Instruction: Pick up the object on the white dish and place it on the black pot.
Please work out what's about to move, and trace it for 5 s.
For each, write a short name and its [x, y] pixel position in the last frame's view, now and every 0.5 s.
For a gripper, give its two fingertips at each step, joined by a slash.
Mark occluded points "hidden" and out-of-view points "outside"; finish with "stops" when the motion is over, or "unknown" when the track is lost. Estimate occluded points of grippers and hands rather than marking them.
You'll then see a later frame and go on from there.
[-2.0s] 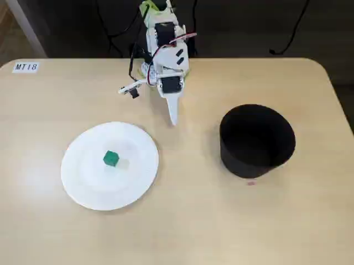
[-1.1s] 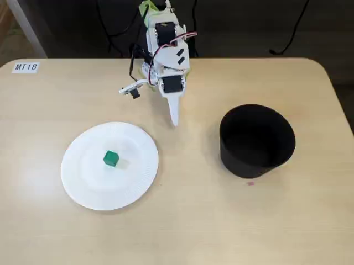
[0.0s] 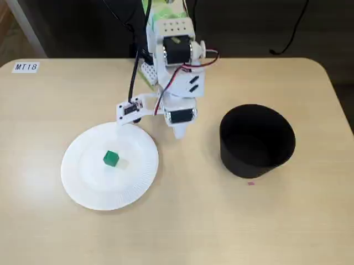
small green cube: [111, 158] [111, 158] [111, 158] [111, 158] [111, 158] [111, 158] [111, 158] [111, 158] [112, 158] [101, 160] [121, 131]
white robot gripper: [179, 138]/[178, 135] [176, 151]/[176, 146] [176, 176]/[175, 147] [145, 176]/[149, 149] [113, 175]/[122, 151] [102, 176]/[112, 152] [101, 176]/[113, 154] [102, 173]/[113, 155] [108, 163]/[114, 155] [96, 168]/[104, 156] [118, 140]/[125, 128]

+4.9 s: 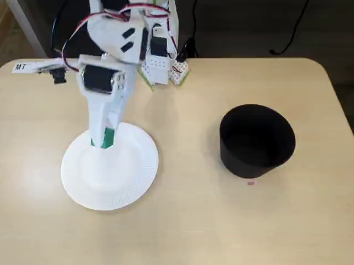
small green cube: [102, 138] [195, 105] [247, 113] [271, 119] [262, 132] [258, 138] [261, 144] [265, 146] stops
white robot gripper: [97, 147]/[107, 134] [199, 112]/[194, 103] [257, 117]/[242, 110] [281, 123]/[265, 118] [270, 136]/[257, 130] [270, 141]/[254, 135] [272, 149]/[254, 142] [255, 140]/[252, 138] [226, 111]/[224, 108] [188, 101]/[187, 99] [166, 102]/[166, 100]

